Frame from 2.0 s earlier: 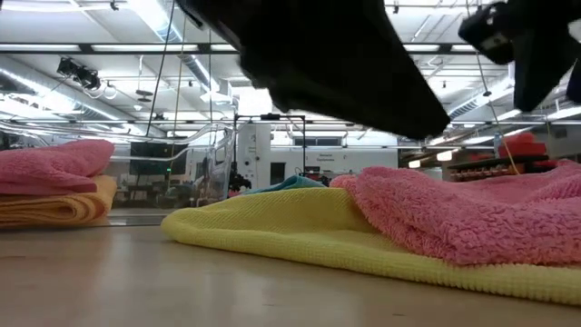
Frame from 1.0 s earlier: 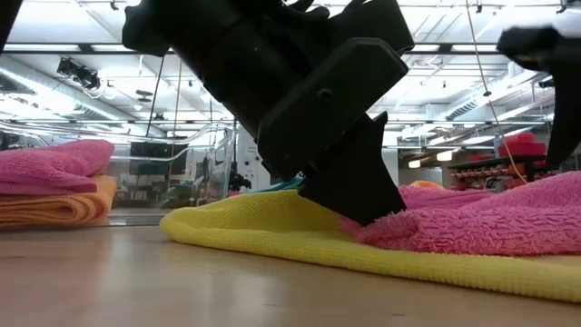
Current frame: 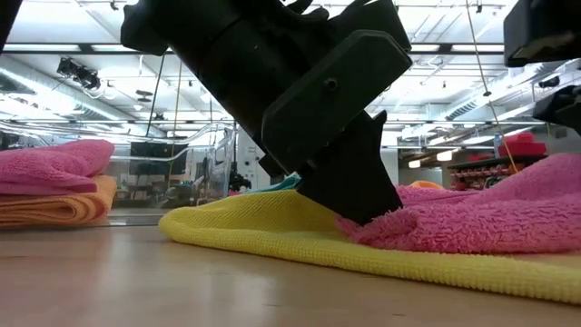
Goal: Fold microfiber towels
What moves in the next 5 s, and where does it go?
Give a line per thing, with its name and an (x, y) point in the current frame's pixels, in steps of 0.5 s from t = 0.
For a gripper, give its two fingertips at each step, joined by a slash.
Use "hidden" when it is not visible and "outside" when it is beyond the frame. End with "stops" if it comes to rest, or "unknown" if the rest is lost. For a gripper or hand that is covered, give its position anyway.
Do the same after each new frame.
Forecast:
pink microfiber towel: (486, 213) (466, 211) (470, 214) (477, 222) (467, 224) (463, 225) (463, 225) (459, 226) (458, 223) (449, 213) (448, 210)
robot's left gripper: (396, 240)/(406, 245) (396, 240)/(405, 245) (391, 248)/(401, 253) (389, 241)/(399, 245) (383, 164)/(391, 158) (330, 158)/(336, 156) (326, 174)/(332, 160) (331, 204)/(336, 189) (354, 173)/(354, 172) (367, 148)/(367, 146) (365, 142)/(364, 141)
robot's right gripper: outside (519, 214)/(511, 210) outside outside/(559, 136) (517, 163)/(477, 157) (485, 165)/(465, 169) (479, 138)/(458, 150) (480, 127)/(458, 142) (469, 143)/(449, 152) (454, 160)/(432, 167) (461, 148)/(432, 159)

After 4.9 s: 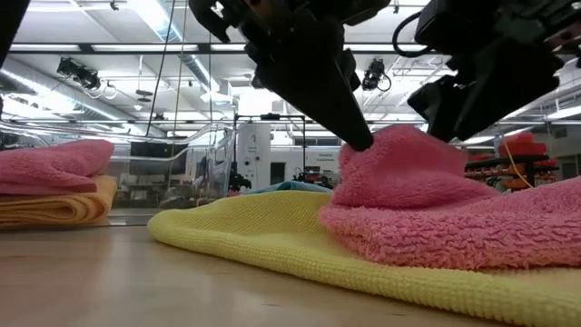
pink microfiber towel: (448, 211) (448, 209) (451, 203) (455, 193) (460, 199) (464, 217) (466, 211) (465, 214) (466, 225) (468, 231) (468, 232)
robot's left gripper: (366, 143)/(365, 142) (365, 142)/(364, 141) (366, 139)/(365, 137) (385, 95)/(383, 91) (382, 145)/(380, 141) (389, 158)/(387, 154) (387, 96)/(374, 46) (407, 142)/(415, 130) (427, 210)/(431, 208) (418, 239)/(420, 243) (417, 240)/(419, 244)
robot's right gripper: (455, 140)/(427, 150) (482, 190)/(450, 193) (484, 149)/(483, 149) (575, 120)/(572, 121) outside outside outside (470, 186)/(441, 188) (444, 175)/(418, 179) (436, 210)/(409, 208) (426, 221)/(416, 219)

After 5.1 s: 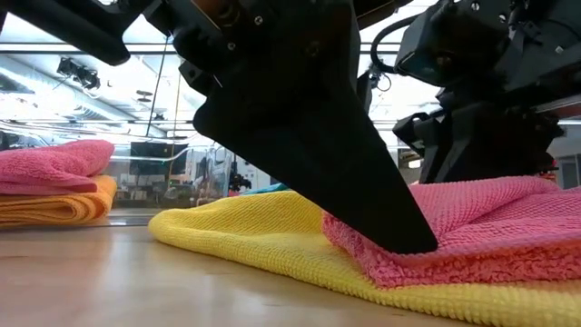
pink microfiber towel: (468, 232) (468, 230) (463, 221) (470, 205) (468, 228) (466, 228) (467, 230) (470, 227) (461, 216) (442, 201) (427, 189)
robot's left gripper: (416, 241)/(418, 244) (417, 240)/(419, 242) (418, 210)/(423, 207) (419, 90)/(423, 72) (419, 157)/(425, 147) (412, 148)/(424, 135) (369, 244)/(407, 202) (388, 218)/(400, 194) (385, 130)/(385, 127) (348, 132)/(348, 130) (353, 117)/(353, 115)
robot's right gripper: (424, 219)/(418, 218) (429, 190)/(428, 190) (462, 146)/(461, 146) outside outside outside outside/(516, 198) outside/(518, 227) (520, 85)/(472, 98) (461, 102)/(403, 137) (470, 146)/(424, 169)

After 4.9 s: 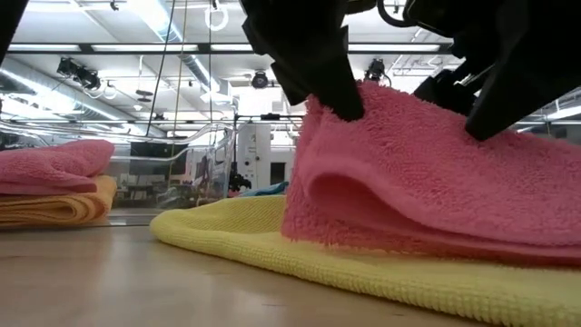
pink microfiber towel: (427, 189) (430, 188) (434, 186) (428, 183) (421, 176) (300, 146) (107, 111) (67, 105) (28, 99) (25, 108) (32, 121)
robot's left gripper: (354, 117)/(354, 114) (366, 112)/(368, 99) (382, 70)/(389, 54) (381, 125)/(411, 75) (354, 151)/(367, 125) (251, 89)/(251, 86) outside outside (3, 50)/(1, 48) (41, 93)/(39, 92) (38, 120)/(35, 119)
robot's right gripper: (469, 140)/(417, 166) (463, 170)/(459, 172) (490, 171)/(487, 172) (459, 159)/(456, 160) (447, 154)/(445, 156) (469, 130)/(438, 146) (458, 120)/(424, 135) (445, 111)/(414, 127) (437, 110)/(409, 125) (423, 110)/(399, 123) (407, 112)/(387, 123)

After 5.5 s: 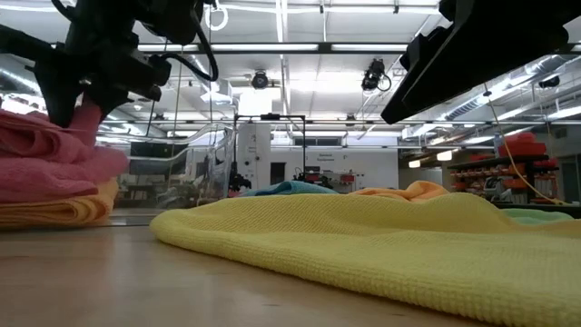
robot's left gripper: (80, 139)/(57, 136) (95, 105)/(59, 95) (80, 148)/(53, 148) (252, 61)/(264, 57) (291, 29)/(301, 21) (308, 66)/(315, 64) (311, 100)/(314, 104) (302, 118)/(302, 123) (302, 130)/(301, 133) (299, 135)/(298, 137) (298, 135)/(298, 137)
robot's right gripper: (408, 110)/(387, 121) (406, 105)/(385, 118) (419, 97)/(394, 113) (399, 106)/(375, 111) (356, 55)/(354, 65) (380, 140)/(378, 137) (377, 160)/(374, 151) (404, 192)/(397, 180) (382, 189)/(373, 176) (390, 201)/(379, 185) (376, 192)/(366, 177)

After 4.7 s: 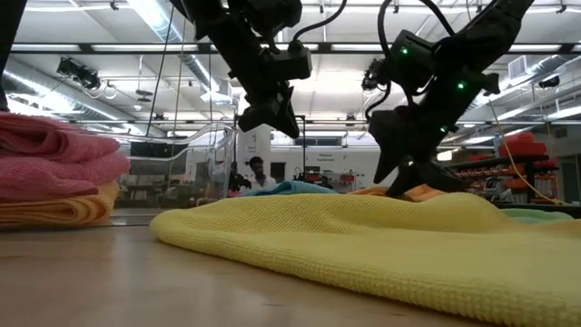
orange microfiber towel: (402, 195) (396, 193) (395, 192) (391, 189) (388, 175) (379, 155) (363, 142) (366, 134) (370, 122) (379, 96) (413, 77)
robot's left gripper: (298, 135)/(298, 137) (298, 135)/(298, 137) (298, 136)/(298, 137) (299, 136)/(299, 137) (323, 120)/(326, 122) (341, 96)/(350, 93) (340, 95)/(347, 92) (332, 111)/(334, 110) (322, 86)/(322, 86) (314, 3)/(314, 3) outside
robot's right gripper: (387, 198)/(376, 182) (368, 190)/(360, 175) (363, 185)/(355, 170) (360, 186)/(358, 183) (347, 139)/(347, 139) (348, 86)/(348, 85) (352, 61)/(352, 61) (359, 42)/(358, 42) (367, 37)/(367, 37) outside outside

